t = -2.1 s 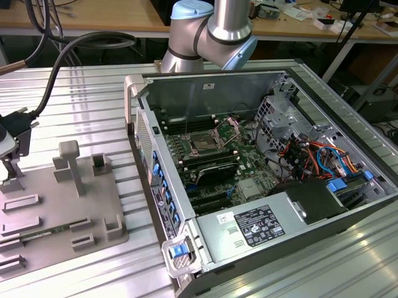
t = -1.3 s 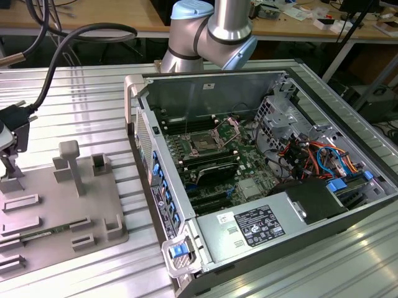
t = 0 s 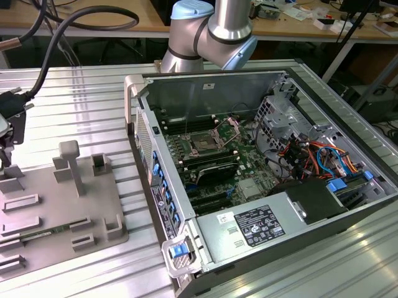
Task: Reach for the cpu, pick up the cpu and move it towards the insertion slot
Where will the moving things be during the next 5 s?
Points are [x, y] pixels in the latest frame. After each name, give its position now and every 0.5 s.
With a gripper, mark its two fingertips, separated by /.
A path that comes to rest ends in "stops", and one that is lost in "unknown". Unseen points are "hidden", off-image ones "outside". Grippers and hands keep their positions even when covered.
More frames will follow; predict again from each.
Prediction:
silver square CPU: [0, 165] [0, 164] [0, 164] [0, 162] [0, 161] [0, 159] [0, 155] [0, 152] [0, 151] stops
black two-finger gripper: [0, 173]/[9, 166] [0, 172]/[10, 166] [0, 171]/[12, 165] [0, 170]/[14, 164] [0, 168]/[16, 162] [0, 167]/[18, 160] [0, 163]/[16, 156] [0, 160]/[15, 154] [0, 159]/[14, 153] [0, 158]/[13, 152] [0, 156]/[12, 150]

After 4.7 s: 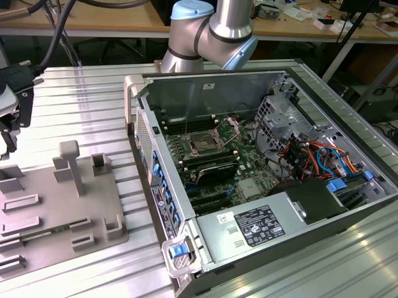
silver square CPU: [0, 150] [0, 147] [0, 144] [0, 135] stops
black two-finger gripper: [0, 158]/[13, 151] [0, 155]/[12, 149] [0, 152]/[10, 146] [0, 143]/[9, 137] [0, 143]/[11, 137] [0, 143]/[13, 137] [0, 143]/[15, 137] [0, 142]/[18, 136] [0, 142]/[21, 136] [0, 142]/[23, 135] [0, 141]/[26, 135]

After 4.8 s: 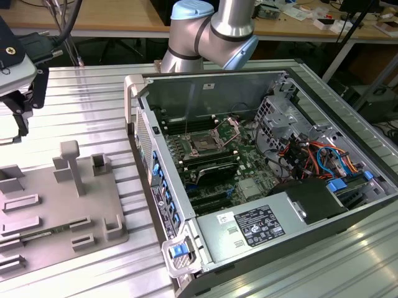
silver square CPU: [0, 133] [2, 132] [5, 132] [7, 132] [10, 131] [13, 131] [16, 131] [19, 130] [22, 130] [26, 129] [29, 129]
black two-finger gripper: [0, 142]/[25, 135] [0, 141]/[28, 135] [0, 141]/[30, 135] [0, 140]/[33, 134] [0, 140]/[35, 134] [0, 140]/[38, 134] [0, 139]/[41, 133] [0, 139]/[44, 133] [0, 138]/[47, 133] [3, 138]/[51, 132] [6, 138]/[54, 132]

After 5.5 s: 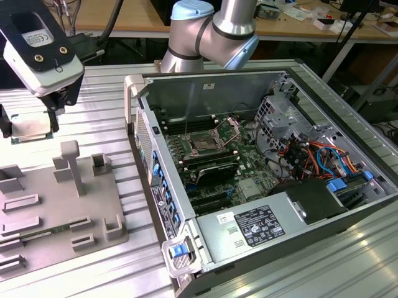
silver square CPU: [31, 129] [35, 128] [38, 127] [41, 127] [44, 126] [46, 126] [49, 126] [51, 126] [53, 125] [55, 125] [58, 124]
black two-finger gripper: [8, 137]/[56, 132] [12, 136]/[60, 131] [16, 136]/[62, 130] [19, 136]/[65, 130] [22, 135]/[68, 130] [24, 135]/[70, 130] [26, 135]/[72, 129] [29, 134]/[74, 129] [31, 134]/[76, 129] [34, 133]/[78, 129] [36, 133]/[80, 129]

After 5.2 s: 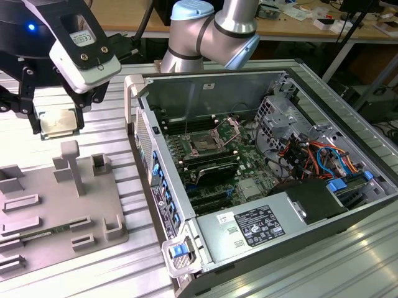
silver square CPU: [59, 124] [62, 124] [65, 124] [68, 123] [70, 123] [73, 122] [76, 122] [78, 121] [81, 121] [84, 121] [87, 120]
black two-finger gripper: [37, 133]/[81, 129] [40, 133]/[84, 128] [44, 132]/[87, 128] [47, 132]/[89, 127] [50, 132]/[92, 127] [52, 132]/[94, 127] [55, 131]/[97, 126] [58, 130]/[100, 126] [62, 130]/[102, 126] [65, 130]/[105, 125] [68, 129]/[108, 125]

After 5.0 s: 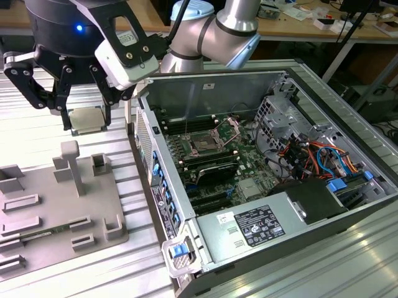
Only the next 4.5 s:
silver square CPU: [87, 120] [90, 120] [94, 120] [97, 119] [99, 119] [102, 119] [105, 118] [107, 118] [109, 117] [112, 117]
black two-finger gripper: [68, 129]/[108, 125] [71, 129]/[110, 124] [74, 129]/[113, 124] [78, 129]/[116, 124] [80, 128]/[119, 123] [83, 127]/[121, 123] [86, 127]/[124, 122] [89, 127]/[126, 122] [91, 127]/[129, 122] [94, 126]/[130, 122]

